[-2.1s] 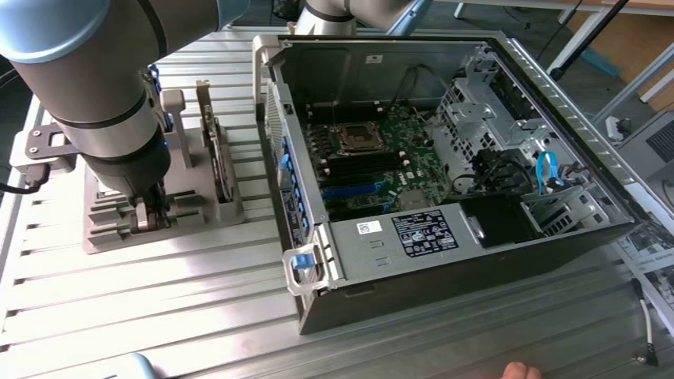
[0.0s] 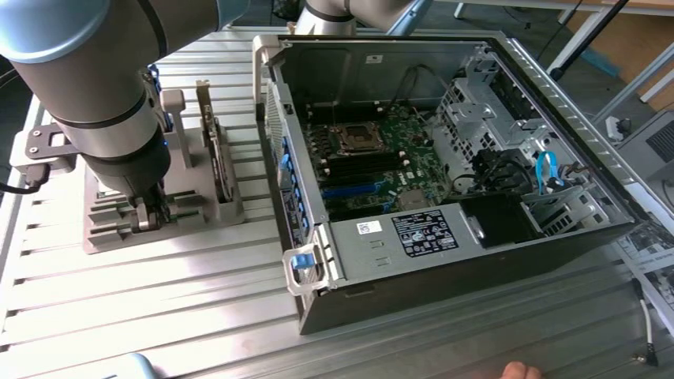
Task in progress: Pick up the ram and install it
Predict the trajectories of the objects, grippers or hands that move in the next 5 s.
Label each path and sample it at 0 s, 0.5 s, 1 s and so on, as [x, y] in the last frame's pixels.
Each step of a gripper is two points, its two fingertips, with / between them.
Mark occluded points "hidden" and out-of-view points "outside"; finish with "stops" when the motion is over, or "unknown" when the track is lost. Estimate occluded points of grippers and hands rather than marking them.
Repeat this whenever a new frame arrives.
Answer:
green RAM stick: [145, 221] [145, 221] [145, 220] [144, 219] [143, 218] [143, 217] [142, 216] [141, 215] [141, 213] [140, 211] [139, 207]
gripper: [161, 218]/[161, 221] [161, 218]/[161, 220] [160, 216]/[160, 219] [160, 213]/[160, 216] [160, 211]/[160, 214] [160, 212]/[160, 213] [159, 211]/[159, 212] [158, 209]/[158, 210] [157, 207]/[158, 208] [157, 204]/[157, 205] [156, 201]/[156, 202]

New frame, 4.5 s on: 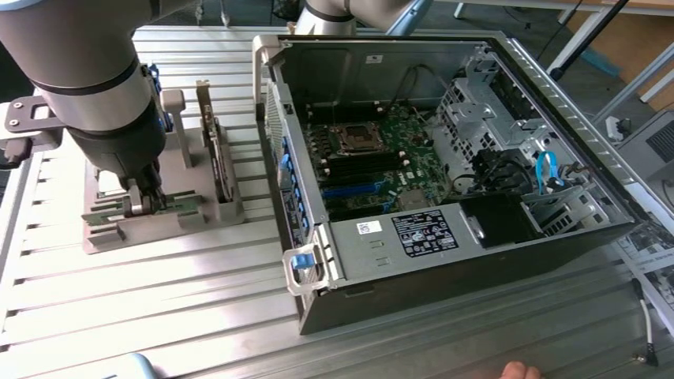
green RAM stick: [140, 211] [139, 207] [138, 204] [136, 200] [135, 197] [134, 192] [133, 188] [132, 184] [130, 178] [128, 172] [127, 166]
gripper: [157, 204]/[157, 205] [156, 201]/[156, 202] [156, 197]/[156, 198] [155, 192]/[155, 193] [155, 187]/[155, 188] [154, 182]/[154, 183] [154, 177]/[154, 179] [154, 172]/[154, 174] [153, 166]/[153, 167] [152, 161]/[152, 162] [152, 155]/[152, 156]

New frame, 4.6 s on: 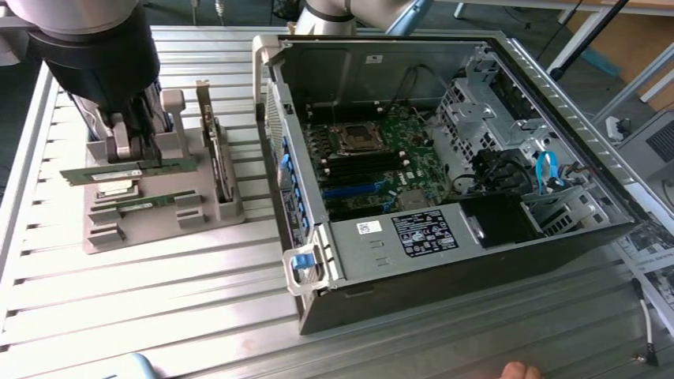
green RAM stick: [128, 171] [127, 165] [125, 159] [123, 154] [121, 148] [120, 143] [119, 139] [118, 137] [118, 137] [123, 136] [131, 135]
gripper: [152, 159]/[152, 161] [151, 154]/[151, 155] [150, 147]/[150, 149] [149, 141]/[150, 142] [149, 135]/[149, 137] [148, 130]/[148, 131] [147, 125]/[147, 127] [147, 124]/[147, 125] [147, 124]/[147, 125] [152, 124]/[152, 125] [159, 123]/[159, 125]

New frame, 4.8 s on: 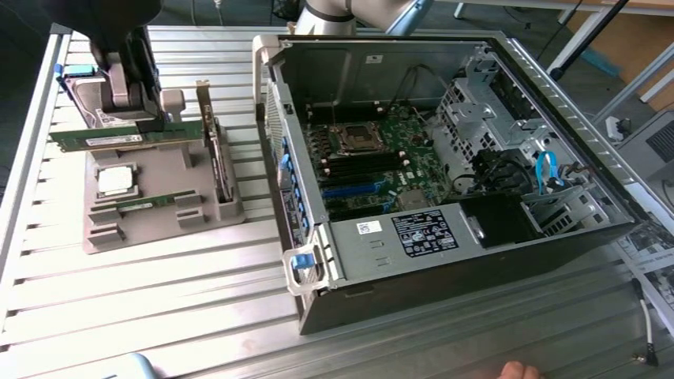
green RAM stick: [127, 136] [135, 135] [142, 135] [152, 134] [164, 134] [177, 132] [191, 131] [204, 130] [217, 130] [231, 129] [241, 128]
gripper: [156, 123]/[156, 125] [163, 123]/[164, 124] [171, 123]/[171, 124] [180, 122]/[180, 123] [193, 121]/[193, 122] [206, 120]/[206, 122] [219, 120]/[219, 121] [232, 119]/[232, 120] [243, 118]/[243, 119] [255, 118]/[255, 119] [267, 117]/[267, 118]

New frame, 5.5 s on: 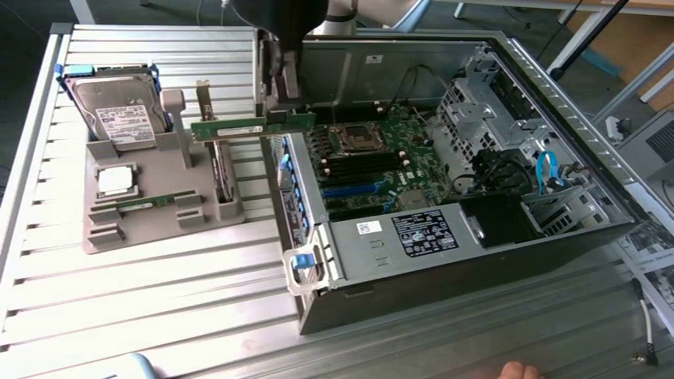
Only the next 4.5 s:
green RAM stick: [253, 127] [264, 126] [275, 125] [285, 125] [295, 124] [309, 123] [320, 123] [329, 122] [340, 121] [350, 120]
gripper: [277, 116]/[277, 117] [288, 116]/[288, 117] [299, 115]/[299, 116] [309, 114]/[309, 116] [320, 114]/[320, 115] [331, 113]/[331, 114] [341, 113]/[342, 114] [352, 112]/[353, 113] [363, 111]/[363, 112] [372, 111]/[373, 112]

